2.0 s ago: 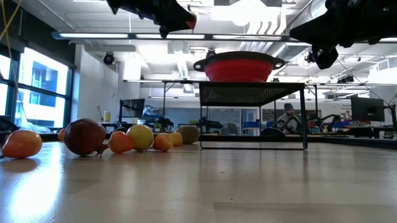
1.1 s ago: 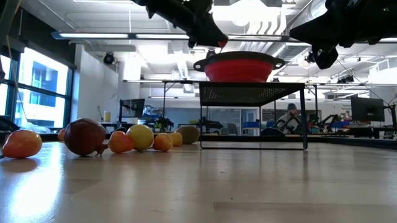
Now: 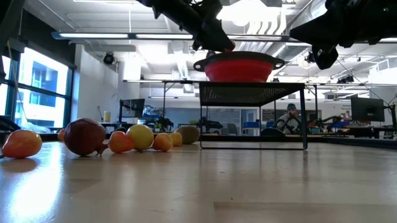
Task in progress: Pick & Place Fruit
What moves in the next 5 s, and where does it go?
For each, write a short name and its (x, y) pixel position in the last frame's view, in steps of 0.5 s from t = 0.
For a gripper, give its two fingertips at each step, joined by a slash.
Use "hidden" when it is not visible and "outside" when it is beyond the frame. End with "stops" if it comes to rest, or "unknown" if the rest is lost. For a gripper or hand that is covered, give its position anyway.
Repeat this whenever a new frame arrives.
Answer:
robot's left gripper: (228, 36)/(232, 32) (229, 45)/(232, 41) (231, 44)/(235, 41) (230, 40)/(236, 35) (212, 12)/(215, 6) (204, 7)/(204, 7) (184, 10)/(184, 9) (148, 31)/(148, 31) (128, 32)/(128, 32) (112, 50)/(112, 50) (83, 63)/(83, 63)

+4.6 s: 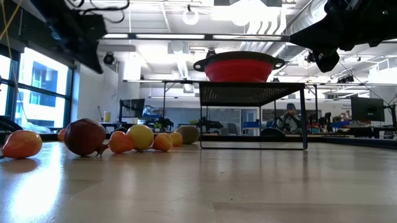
robot's left gripper: (103, 56)/(103, 56) (85, 60)/(85, 60) (88, 49)/(88, 49) (80, 52)/(80, 52) (86, 62)/(86, 62) (82, 78)/(82, 78) (76, 84)/(76, 84) (74, 84)/(74, 84) (66, 90)/(70, 91) (64, 93)/(76, 97) (62, 96)/(76, 100)

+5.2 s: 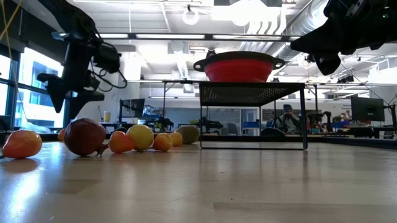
robot's left gripper: (57, 98)/(70, 104) (54, 104)/(67, 111) (56, 105)/(70, 111) (57, 105)/(70, 111) (61, 107)/(67, 110) (64, 109)/(65, 109) (65, 109)/(65, 109) (68, 109)/(68, 110) (72, 109)/(72, 109) (67, 111)/(67, 111) (69, 109)/(69, 109)

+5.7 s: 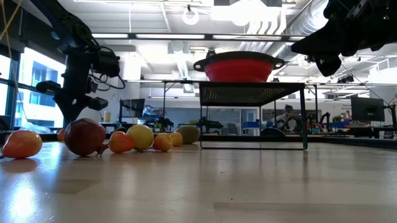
small orange pear: (64, 135) (64, 135) (63, 135) (63, 135) (63, 135) (63, 134) hidden (130, 95) (143, 82) (163, 52) (178, 32)
robot's left gripper: (67, 107)/(70, 108) (60, 108)/(69, 112) (60, 109)/(69, 113) (63, 111)/(67, 112) (65, 111)/(65, 111) (65, 111)/(65, 111) (76, 104)/(76, 104) (113, 82)/(113, 82) (132, 63)/(132, 63) (153, 32)/(153, 32) (163, 1)/(163, 1)

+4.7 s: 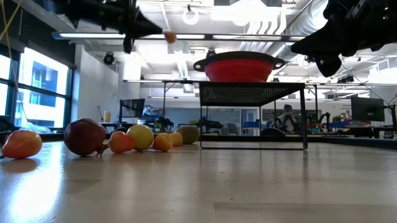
small orange pear: (171, 37) (182, 28) (200, 31) (218, 37) (233, 42) hidden hidden hidden hidden hidden hidden
robot's left gripper: (159, 17)/(159, 17) (167, 2)/(167, 2) (197, 3)/(197, 3) (219, 11)/(219, 11) (225, 20)/(225, 20) (222, 45)/(222, 45) (222, 50)/(222, 50) (227, 59)/(227, 59) (230, 59)/(231, 58) (229, 57)/(232, 55) (214, 28)/(216, 25)
robot's right gripper: (292, 48)/(292, 48) (292, 48)/(292, 48) (292, 49)/(292, 49) (293, 54)/(293, 54) (293, 54)/(293, 54) (293, 55)/(293, 55) stops

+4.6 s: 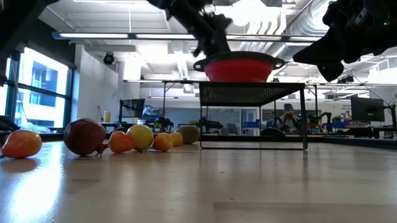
robot's left gripper: (228, 50)/(231, 47) (209, 28)/(211, 25) outside (154, 27)/(154, 27) (134, 57)/(134, 57) (132, 70)/(132, 70) (135, 68)/(135, 68) (134, 69)/(134, 69) (134, 69)/(134, 69) (134, 69)/(134, 69) (140, 62)/(140, 62)
robot's right gripper: (294, 58)/(294, 58) (294, 58)/(294, 58) (294, 59)/(294, 59) (294, 59)/(294, 59) (294, 59)/(294, 59) (294, 58)/(294, 58) (294, 58)/(294, 58) (292, 59)/(292, 59) (293, 59)/(293, 59) (296, 66)/(296, 66) (298, 65)/(298, 65)

